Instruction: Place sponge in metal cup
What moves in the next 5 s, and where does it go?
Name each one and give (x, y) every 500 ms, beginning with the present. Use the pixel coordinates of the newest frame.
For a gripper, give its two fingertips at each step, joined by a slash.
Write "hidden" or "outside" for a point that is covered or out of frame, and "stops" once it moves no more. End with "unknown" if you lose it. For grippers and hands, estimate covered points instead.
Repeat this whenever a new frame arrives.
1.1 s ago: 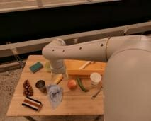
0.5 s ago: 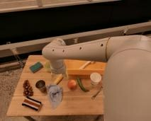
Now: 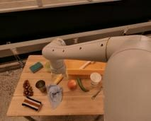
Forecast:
robot's right gripper: (53, 79)/(67, 78) (53, 79)/(67, 78) (53, 79)/(67, 78) (50, 81)/(65, 79) (40, 76)/(54, 74) (33, 70)/(45, 68) (28, 69)/(40, 68) (27, 70)/(39, 69) (28, 71)/(39, 70) (32, 71)/(36, 71) (33, 72)/(34, 71)

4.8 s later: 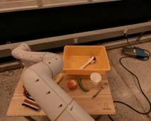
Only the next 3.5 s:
green sponge: hidden hidden hidden hidden (37, 80) (38, 82) (39, 84) (39, 84)
robot's right gripper: (34, 71)/(34, 71) (34, 73)/(35, 73) (32, 76)/(33, 75) (31, 77)/(32, 76) (36, 83)/(37, 83) (31, 93)/(41, 87) (29, 93)/(44, 83) (32, 90)/(46, 81)

